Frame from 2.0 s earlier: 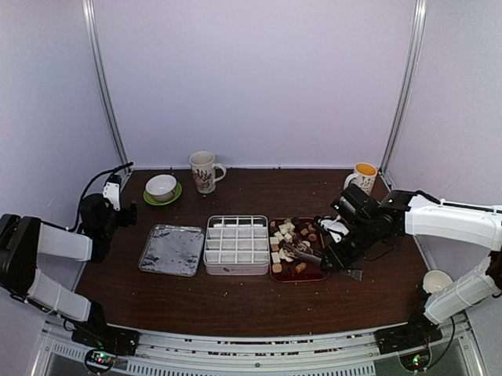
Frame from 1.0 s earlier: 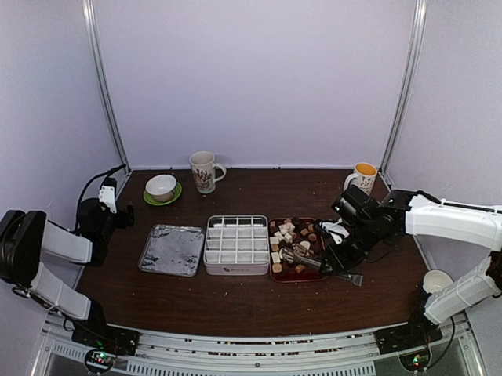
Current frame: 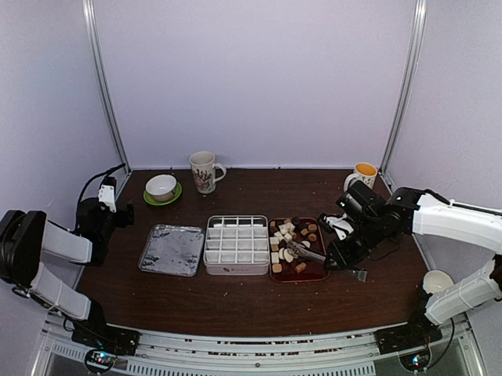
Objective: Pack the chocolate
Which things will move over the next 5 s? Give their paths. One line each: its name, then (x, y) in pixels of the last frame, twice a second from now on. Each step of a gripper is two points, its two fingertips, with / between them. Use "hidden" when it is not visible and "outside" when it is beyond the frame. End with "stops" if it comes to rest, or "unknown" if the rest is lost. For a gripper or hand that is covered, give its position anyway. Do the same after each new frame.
metal tongs: (324, 260) (320, 244) (304, 235) (293, 228) (292, 225) (298, 220) (315, 231) (325, 252) (322, 257) (319, 259) (319, 254)
white oval chocolate: (288, 255) (280, 234) (267, 224) (259, 216) (261, 219) (262, 224) stops
robot's right gripper: (325, 267)/(331, 265) (321, 251)/(327, 249) (296, 234)/(301, 233) (295, 234)/(300, 232) (292, 234)/(300, 231) (295, 230)/(303, 227) (319, 238)/(327, 234) (327, 263)/(336, 258) (324, 267)/(334, 261) (321, 269)/(329, 264) (322, 261)/(329, 257)

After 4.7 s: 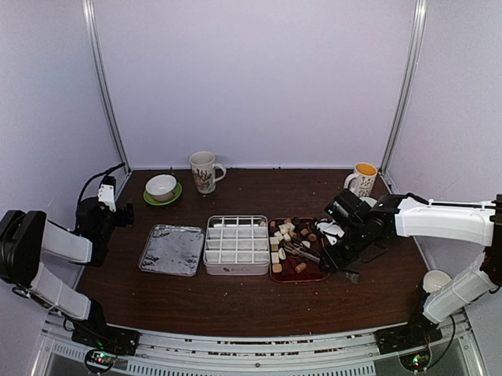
metal tongs: (318, 259) (319, 251) (320, 250) (320, 257) (318, 247) (301, 228) (287, 231) (279, 229) (283, 221) (298, 227) (317, 237)
dark chocolate piece: (288, 248) (288, 248) (288, 248) (289, 247) (285, 234) (266, 212) (254, 217) (246, 222) stops
robot's right gripper: (321, 268)/(328, 264) (323, 257)/(330, 253) (322, 258)/(332, 252) (323, 265)/(330, 261) (323, 256)/(328, 253) (300, 234)/(306, 231) (287, 239)/(293, 236) (277, 236)/(285, 232) (280, 231)/(289, 227) (299, 228)/(310, 222) (318, 246)/(330, 239)

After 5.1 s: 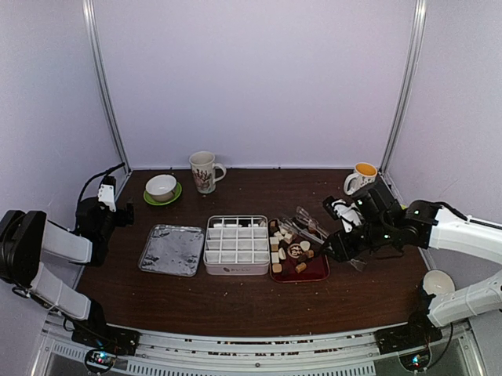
metal tongs: (322, 240) (327, 255) (325, 256) (319, 251) (316, 247) (315, 246) (312, 235) (294, 224) (275, 225) (263, 228) (264, 225)
white square chocolate: (288, 237) (288, 237) (288, 237) (288, 237) (288, 237) (288, 237) (280, 224) (257, 210) (239, 212) (228, 219) (229, 225)
robot's right gripper: (321, 250)/(333, 243) (329, 261)/(341, 255) (327, 264)/(338, 258) (320, 255)/(329, 250) (318, 254)/(326, 249) (318, 254)/(325, 250) (317, 243)/(322, 240) (298, 229)/(302, 227) (270, 230)/(274, 228) (263, 235)/(268, 233) (262, 234)/(271, 231)

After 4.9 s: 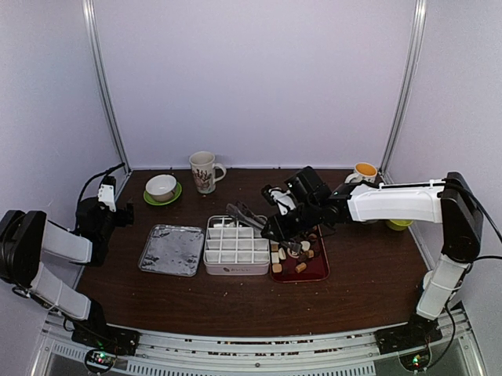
metal tongs: (263, 226) (271, 215) (305, 220) (328, 248) (328, 258) (319, 250) (297, 240) (256, 233) (248, 231) (247, 228) (279, 234)
white heart-shaped chocolate: (304, 245) (304, 245) (304, 245) (304, 245) (304, 246) (288, 237) (261, 228) (220, 220) (217, 224) stops
robot's right gripper: (262, 235)/(270, 232) (271, 223)/(280, 219) (307, 228)/(316, 223) (330, 256)/(342, 249) (329, 265)/(340, 260) (328, 261)/(334, 258) (298, 240)/(303, 238) (258, 242)/(263, 240) (247, 236)/(253, 233) (245, 235)/(255, 231) (273, 227)/(283, 222)

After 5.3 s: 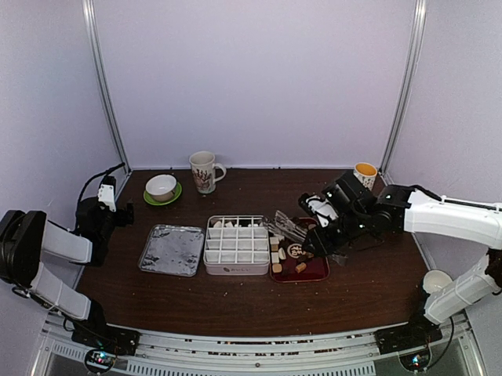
metal tongs: (302, 239) (323, 273) (323, 277) (323, 278) (321, 282) (321, 284) (318, 273) (311, 248) (294, 246) (295, 247) (292, 243)
dark chocolate piece: (285, 271) (285, 271) (285, 271) (285, 271) (285, 271) (285, 271) (279, 258) (269, 228) (258, 228) (261, 231) (263, 236)
robot's right gripper: (303, 248)/(313, 242) (325, 282)/(335, 276) (324, 284)/(333, 279) (324, 288)/(332, 283) (321, 291)/(328, 288) (320, 293)/(329, 288) (322, 284)/(327, 281) (313, 257)/(319, 254) (294, 254)/(300, 251) (295, 253)/(302, 249) (292, 251)/(301, 246)

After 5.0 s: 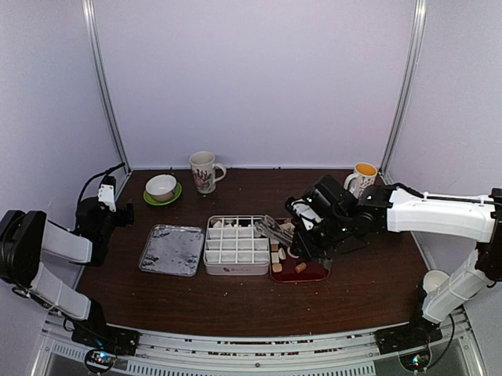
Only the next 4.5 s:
metal tongs: (292, 244) (309, 242) (335, 251) (347, 260) (343, 262) (338, 264) (331, 256) (309, 241) (288, 235) (283, 238)
light brown chocolate piece: hidden hidden (309, 254) (309, 254) (309, 254) (309, 254) (299, 244) (272, 227) (250, 223) (246, 228)
robot's right gripper: (292, 251)/(301, 246) (306, 241)/(315, 236) (338, 259)/(347, 254) (347, 269)/(358, 263) (343, 270)/(352, 266) (337, 270)/(345, 267) (335, 265)/(341, 262) (309, 242)/(314, 241) (285, 244)/(290, 242) (283, 245)/(289, 242)

